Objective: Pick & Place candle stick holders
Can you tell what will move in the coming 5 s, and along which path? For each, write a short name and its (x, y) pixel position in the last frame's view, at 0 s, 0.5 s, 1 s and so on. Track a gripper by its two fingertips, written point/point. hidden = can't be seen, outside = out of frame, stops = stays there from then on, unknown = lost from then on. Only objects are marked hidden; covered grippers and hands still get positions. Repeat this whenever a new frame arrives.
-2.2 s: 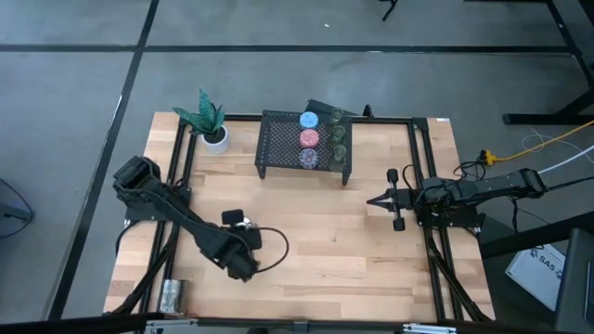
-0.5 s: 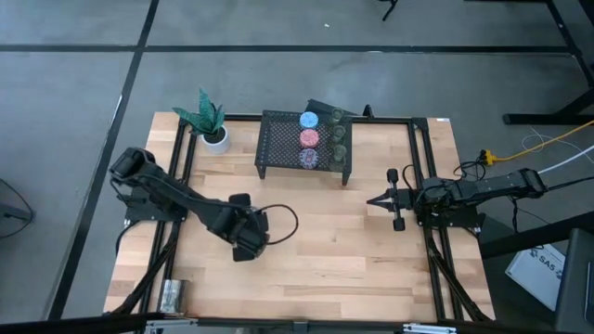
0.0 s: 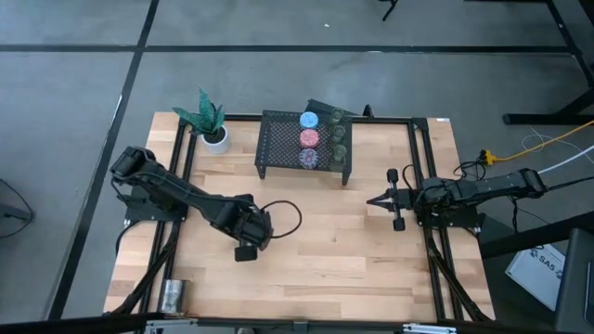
robot's left gripper: (253, 231)/(253, 231) (255, 231)/(255, 234) (255, 220)/(255, 229) (256, 213)/(255, 221) (254, 219)/(254, 227) (259, 223)/(258, 229) (257, 223)/(257, 230) (249, 228)/(248, 235) (254, 230)/(252, 236) (256, 230)/(256, 230) (256, 226)/(256, 226)

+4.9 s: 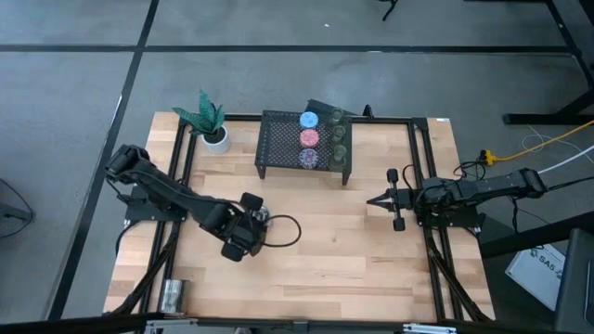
silver candle holder with orange base: (261, 220) (269, 202) (276, 169) (271, 135) (278, 128) (283, 122) stops
robot's left gripper: (255, 227)/(255, 227) (261, 209)/(261, 209) (266, 173)/(266, 173) (263, 136)/(263, 136) (273, 125)/(273, 125) (278, 126)/(277, 126) (277, 118)/(275, 124) (271, 129)/(269, 139) (269, 174)/(267, 182) (243, 247)/(243, 253) (208, 307)/(208, 312)

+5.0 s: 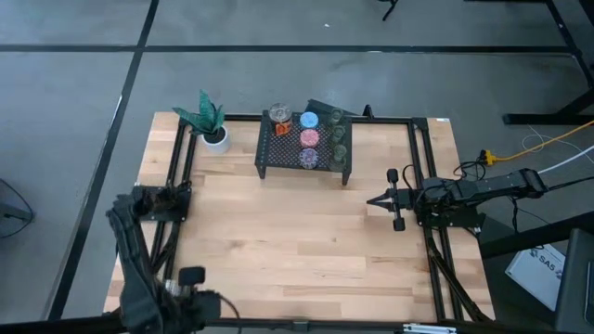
silver candle holder with orange base: (173, 297) (173, 297) (173, 297) (173, 297) (173, 297) (173, 294) (175, 286) (193, 273) (199, 271) hidden (205, 254)
robot's left gripper: (208, 307)/(208, 312) (189, 316)/(190, 330) (185, 317)/outside (173, 312)/(170, 331) (173, 315)/(170, 327) (173, 315)/(173, 315) (178, 297)/(178, 297) (212, 273)/(212, 273) (255, 256)/(255, 256) (272, 270)/(270, 275) (231, 247)/(229, 256)

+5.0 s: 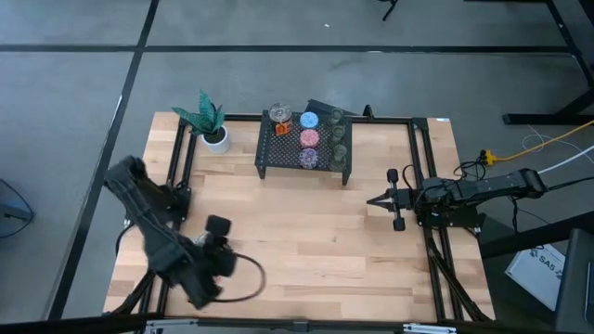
silver candle holder with orange base: (205, 254) (215, 257) (212, 263) (208, 270) (203, 274) (199, 277) (199, 280) (206, 271) (214, 260) (253, 253) (276, 245)
robot's left gripper: (231, 247)/(229, 256) (214, 238)/(211, 254) (210, 235)/(207, 251) (207, 238)/(200, 253) (204, 244)/(194, 263) (199, 251)/(184, 275) (196, 255)/(182, 278) (205, 248)/(193, 270) (220, 244)/(208, 263) (264, 233)/(252, 252) (276, 234)/(269, 255)

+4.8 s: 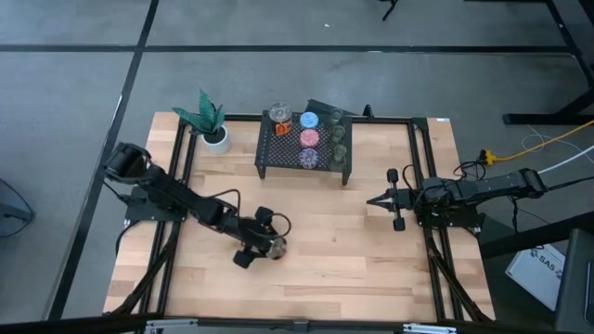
robot's left gripper: (278, 236)/(268, 256) (276, 227)/(272, 250) (275, 229)/(270, 253) (274, 231)/(268, 255) (274, 232)/(267, 256) (274, 232)/(267, 256) (274, 232)/(268, 256) (277, 226)/(273, 250) (271, 233)/(264, 257) (275, 235)/(264, 259) (267, 244)/(254, 265)

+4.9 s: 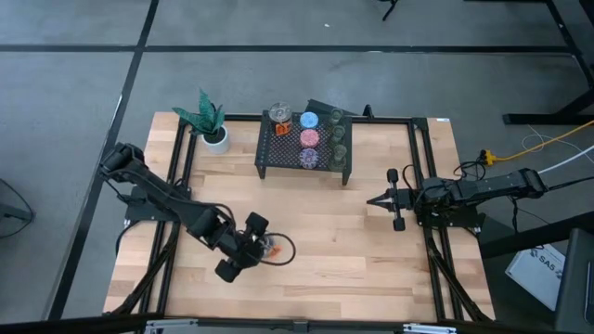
silver candle holder with orange base: (265, 245) (265, 245) (265, 245) (265, 245) (265, 244) (265, 244) (265, 244) (268, 243) (269, 239) (271, 236) (275, 229)
robot's left gripper: (266, 243)/(252, 265) (268, 243)/(262, 256) (259, 260)/(258, 261) (255, 270)/(255, 271) (260, 256)/(255, 268) (260, 248)/(256, 259) (261, 251)/(257, 260) (262, 251)/(260, 255) (264, 252)/(264, 252) (264, 248)/(264, 249) (268, 239)/(268, 239)

